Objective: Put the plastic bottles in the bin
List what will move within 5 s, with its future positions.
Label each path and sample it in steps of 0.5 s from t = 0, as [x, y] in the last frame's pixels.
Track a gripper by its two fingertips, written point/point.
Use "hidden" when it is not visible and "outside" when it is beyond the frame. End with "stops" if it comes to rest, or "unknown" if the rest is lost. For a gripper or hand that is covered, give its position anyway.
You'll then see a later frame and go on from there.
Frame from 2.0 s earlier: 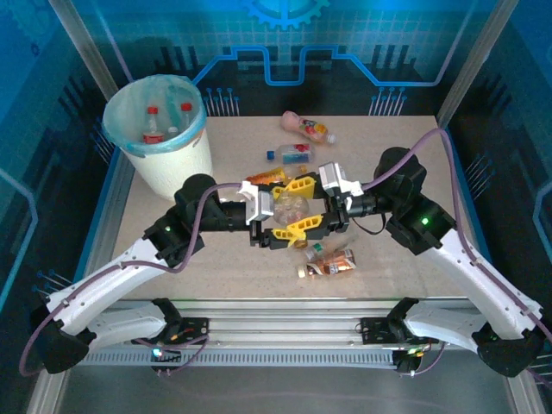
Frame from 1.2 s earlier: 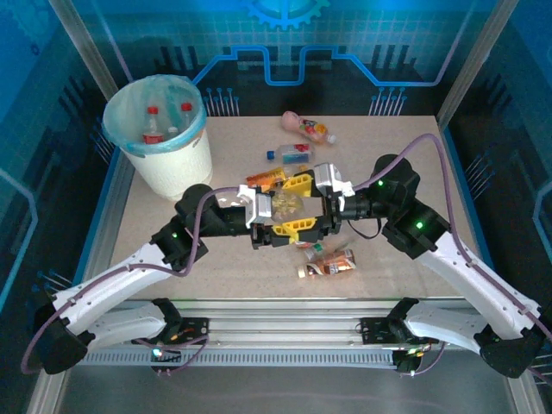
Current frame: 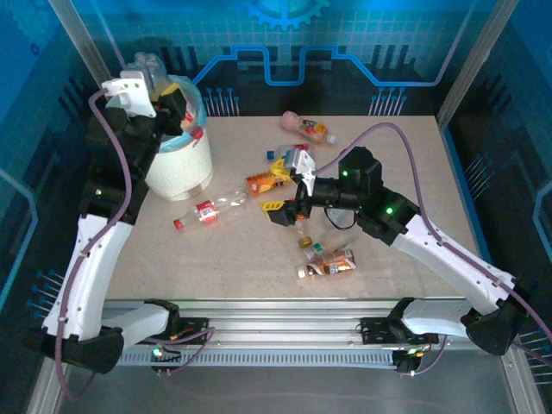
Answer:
clear bottle with red cap and label: [167, 93] [133, 75] [143, 94] [153, 112] [161, 130] hidden hidden hidden hidden hidden hidden
clear cola bottle with red label: [213, 208] [213, 208] [213, 208] [213, 208] [213, 208] [213, 208] [213, 208] [213, 208] [213, 209] [217, 208] [226, 205]
robot's left gripper: [159, 85]/[175, 85] [120, 67]/[136, 63] [117, 81]/[132, 77] [146, 104]/[164, 101] [144, 103]/[168, 100] [143, 102]/[167, 99] [136, 109]/[160, 106] [150, 183]/[171, 177] [164, 212]/[183, 205] [162, 213]/[182, 205] [158, 211]/[179, 203]
robot's right gripper: [262, 204]/[271, 172] [237, 219]/[243, 187] [237, 220]/[244, 189] [236, 221]/[243, 191] [234, 224]/[241, 194] [234, 226]/[241, 195] [226, 225]/[232, 192] [216, 228]/[213, 198] [217, 221]/[216, 194] [224, 226]/[222, 205] [235, 228]/[234, 214]

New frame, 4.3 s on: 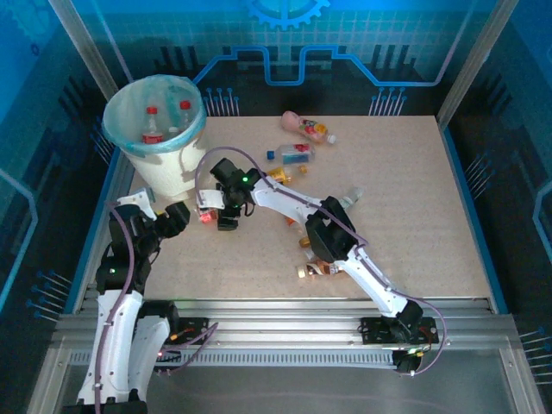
clear cola bottle with red label: [213, 210] [223, 206] [232, 203] [240, 200] [239, 196] [239, 191] [227, 168] [179, 110] [143, 97] [146, 119] [148, 134]
robot's left gripper: [163, 213]/[183, 205] [160, 212]/[180, 204] [154, 191]/[175, 184] [179, 165]/[194, 161] [208, 167]/[219, 165] [210, 166]/[215, 164] [190, 145]/[197, 143] [130, 77]/[140, 75] [92, 65]/[103, 62] [112, 97]/[123, 95] [128, 122]/[137, 120]
robot's right gripper: [220, 225]/[219, 199] [229, 227]/[228, 211] [236, 220]/[239, 205] [250, 218]/[255, 204] [247, 214]/[252, 200] [248, 215]/[254, 200] [250, 210]/[265, 181] [261, 201]/[280, 172] [260, 204]/[280, 176] [256, 206]/[274, 180] [255, 207]/[273, 181]

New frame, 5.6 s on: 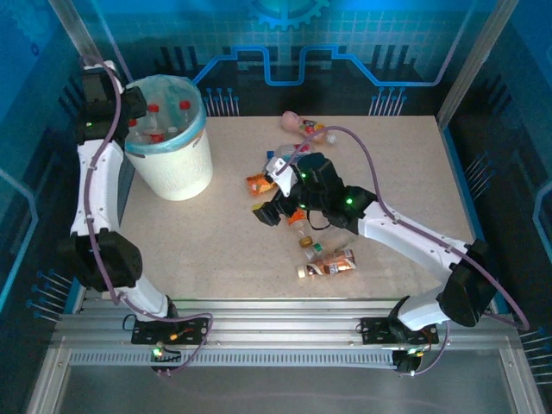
robot's left gripper: [115, 102]/[134, 96] [130, 105]/[134, 104] [137, 106]/[142, 105] [162, 84]/[174, 85] [263, 173]/[279, 180] [251, 166]/[277, 179] [269, 151]/[289, 165] [289, 157]/[306, 170] [298, 165]/[310, 177] [299, 163]/[306, 175] [300, 163]/[306, 174]
robot's right gripper: [255, 206]/[274, 179] [256, 206]/[274, 179] [258, 204]/[279, 179] [299, 194]/[326, 181] [308, 202]/[337, 196] [294, 169]/[315, 174] [338, 166]/[361, 172] [347, 179]/[371, 184] [354, 183]/[378, 188] stops

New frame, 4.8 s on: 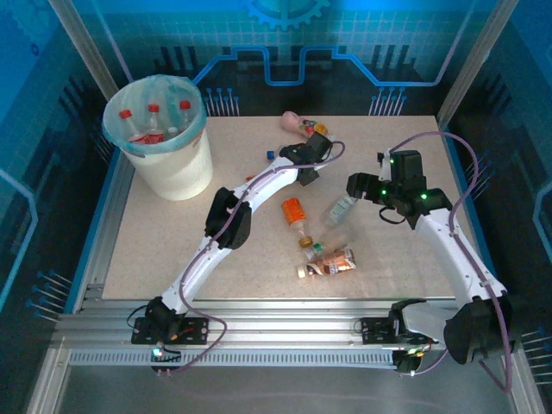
orange-label bottle with yellow cap: [274, 179] hidden hidden hidden [238, 125] [162, 109] [149, 109] [164, 116] [174, 120] stops
robot's left gripper: [299, 163]/[306, 174] [299, 163]/[306, 175] [297, 166]/[301, 172] [299, 142]/[304, 148] [249, 59]/[259, 63] [111, 47]/[122, 44] [121, 67]/[129, 63] [147, 73]/[158, 72] [147, 70]/[158, 68] [165, 82]/[168, 81] [173, 90]/[176, 89]
robot's right gripper: [352, 184]/[376, 189] [352, 184]/[376, 188] [352, 183]/[375, 188] [350, 183]/[373, 188] [297, 158]/[320, 151] [208, 177]/[227, 160] [184, 199]/[200, 177] [203, 190]/[220, 168] [206, 193]/[223, 172] [208, 196]/[226, 177] [204, 208]/[221, 187]

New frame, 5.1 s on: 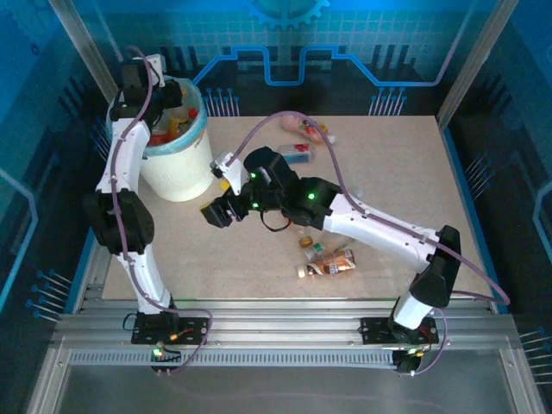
clear bottle with white and green label: [342, 207] [342, 207] [342, 207] [342, 207] [342, 207] [341, 204] [336, 195] [331, 186] [304, 171] [284, 170] [281, 172]
robot's left gripper: [172, 91]/[176, 90] [170, 99]/[182, 97] [151, 75]/[177, 73] [221, 108]/[247, 118] [278, 156]/[299, 170] [277, 155]/[299, 168] [275, 155]/[297, 167] [255, 144]/[278, 151] [262, 139]/[284, 146] [268, 144]/[282, 148] [263, 144]/[281, 147]
robot's right gripper: [204, 209]/[221, 187] [211, 215]/[230, 193] [255, 188]/[281, 167] [325, 198]/[355, 196] [328, 205]/[357, 213] [327, 202]/[355, 212] [329, 203]/[348, 210] [324, 187]/[339, 193] [300, 175]/[314, 175] [278, 181]/[289, 172] [279, 183]/[291, 174]

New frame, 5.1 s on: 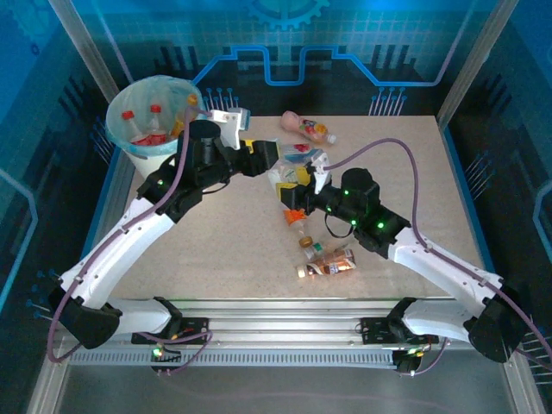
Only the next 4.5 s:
clear bottle with white and green label: [281, 173] [283, 173] [284, 174] [245, 150] [156, 112] [149, 126] [158, 126] [164, 128] [167, 133] [169, 139]
robot's left gripper: [259, 144]/[277, 146] [269, 143]/[278, 144] [274, 142]/[284, 143] [231, 108]/[242, 108] [94, 66]/[110, 61] [125, 97]/[138, 93] [134, 95]/[150, 91] [138, 100]/[156, 95] [127, 111]/[147, 103] [121, 97]/[140, 85]
robot's right gripper: [279, 184]/[290, 174] [281, 184]/[292, 173] [283, 187]/[294, 175] [278, 180]/[302, 160] [240, 184]/[264, 162] [222, 195]/[244, 170] [224, 198]/[245, 172] [229, 200]/[251, 173] [237, 203]/[258, 177] [239, 202]/[261, 175]

